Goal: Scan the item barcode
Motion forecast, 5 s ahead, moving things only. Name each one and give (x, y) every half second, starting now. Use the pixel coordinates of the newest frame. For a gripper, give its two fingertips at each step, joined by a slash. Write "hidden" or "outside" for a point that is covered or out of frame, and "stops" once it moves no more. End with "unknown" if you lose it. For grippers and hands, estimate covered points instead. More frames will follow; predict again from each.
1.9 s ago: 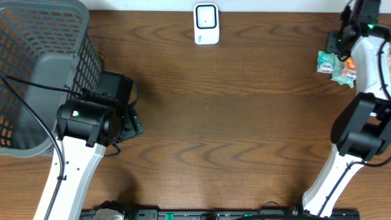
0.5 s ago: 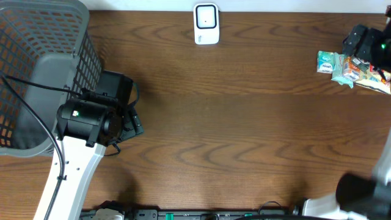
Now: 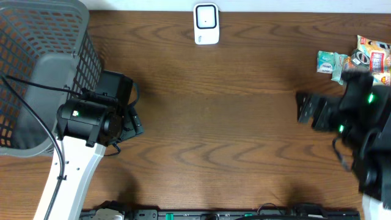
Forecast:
robot's right gripper: (298, 94)/(334, 99) (289, 135)/(318, 151) (290, 136)/(318, 153) (286, 132)/(315, 144) (282, 133)/(311, 135) (280, 127)/(311, 126) (280, 123)/(312, 120) (282, 121)/(314, 120) (280, 123)/(311, 123) stops

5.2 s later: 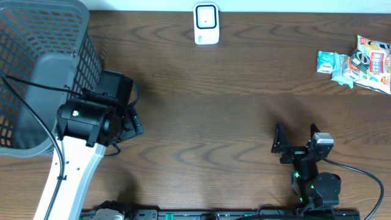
robot's left gripper: (94, 139)/(129, 127) (94, 139)/(129, 127) (94, 139)/(129, 127) (94, 139)/(129, 127) (94, 139)/(129, 127) (94, 136)/(129, 123) (109, 127)/(143, 123) (112, 138)/(144, 137) (118, 122)/(150, 126) stops

